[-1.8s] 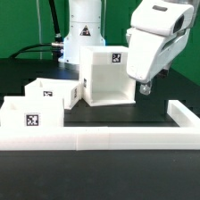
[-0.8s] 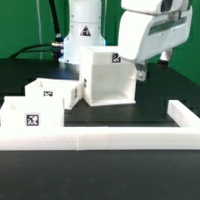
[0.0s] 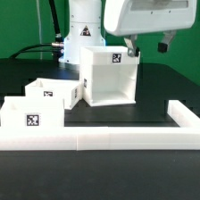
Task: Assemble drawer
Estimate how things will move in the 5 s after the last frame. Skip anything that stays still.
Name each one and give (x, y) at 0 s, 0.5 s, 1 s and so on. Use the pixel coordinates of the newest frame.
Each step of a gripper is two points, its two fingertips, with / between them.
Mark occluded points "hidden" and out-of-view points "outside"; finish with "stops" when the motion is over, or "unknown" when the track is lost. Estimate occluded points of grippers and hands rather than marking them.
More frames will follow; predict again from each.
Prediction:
large white drawer housing: (109, 75) (109, 75) (109, 75) (109, 75) (109, 75) (109, 76) (110, 76) (113, 79) (120, 85) (123, 91) (137, 98)
gripper: (138, 60)/(162, 56) (125, 45)/(149, 42) (121, 42)/(145, 38) (118, 44)/(141, 42) (118, 58)/(140, 55) (126, 58)/(132, 57) (128, 57)/(130, 57) (133, 60)/(135, 60) (145, 65)/(146, 65) (145, 70)/(147, 70) (167, 77)/(169, 76)

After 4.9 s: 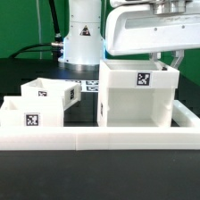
large white drawer housing: (137, 98) (137, 97) (137, 96) (136, 95) (143, 94) (149, 94) (159, 95) (160, 96) (161, 97) stops
gripper: (165, 77)/(167, 76) (168, 76)/(170, 75) (170, 75)/(173, 74) (168, 73)/(170, 73) (170, 72)/(172, 72) (167, 72)/(169, 71) (171, 75)/(172, 75) (173, 79)/(174, 79) (163, 78)/(178, 80) (147, 53)/(179, 47) (136, 46)/(170, 38)

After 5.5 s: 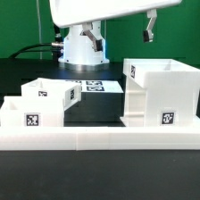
white drawer tray with knob: (32, 115) (32, 115) (32, 115) (32, 115) (32, 115) (30, 115) (28, 115) (26, 115) (27, 113) (37, 109) (47, 106)
gripper: (103, 49)/(143, 42) (77, 54)/(115, 48) (40, 78)/(77, 73) (37, 93)/(73, 89) (32, 115)/(67, 112) (37, 119)/(67, 117) (51, 118)/(54, 118) (51, 118)/(53, 118) (51, 112)/(54, 112) (53, 113)/(55, 112) (65, 104)/(66, 104)

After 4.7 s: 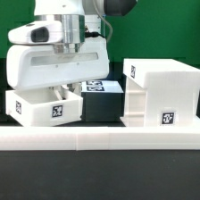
white drawer tray with knob: (44, 107) (49, 106) (55, 107) (61, 108) (61, 110) (56, 110) (58, 110) (63, 111) (75, 112) (86, 113) (91, 115)
gripper: (62, 107)/(64, 107) (63, 105)/(65, 104) (64, 106)/(65, 105) (64, 106)/(64, 105) (62, 107)/(63, 107) (58, 107)/(58, 107) (60, 108)/(60, 107) (53, 109)/(53, 108) (70, 110)/(70, 109) (73, 112)/(73, 111) (85, 113)/(84, 112)

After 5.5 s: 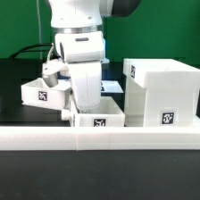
white drawer tray with knob: (96, 117) (92, 118) (94, 118) (98, 118) (108, 119) (110, 119) (112, 118) stops
gripper: (83, 113)/(83, 112) (83, 114)/(83, 113) (83, 114)/(83, 113) (86, 115)/(86, 114) (96, 115)/(96, 115) (96, 116)/(96, 115) (99, 114)/(99, 114) (101, 115)/(101, 114) stops

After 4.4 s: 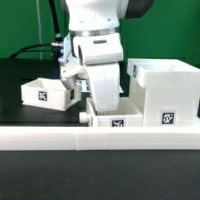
white drawer tray with knob: (114, 118) (114, 118) (113, 118) (116, 118) (123, 118) (126, 119) stops
gripper: (101, 115)/(101, 114) (101, 115)/(101, 114) (103, 114)/(103, 113) (101, 115)/(101, 114) (110, 115)/(109, 115) (113, 116)/(113, 115) (112, 116)/(109, 108) (112, 103)/(107, 91) (90, 97)/(87, 85) (79, 111)/(75, 97) (84, 115)/(80, 101)

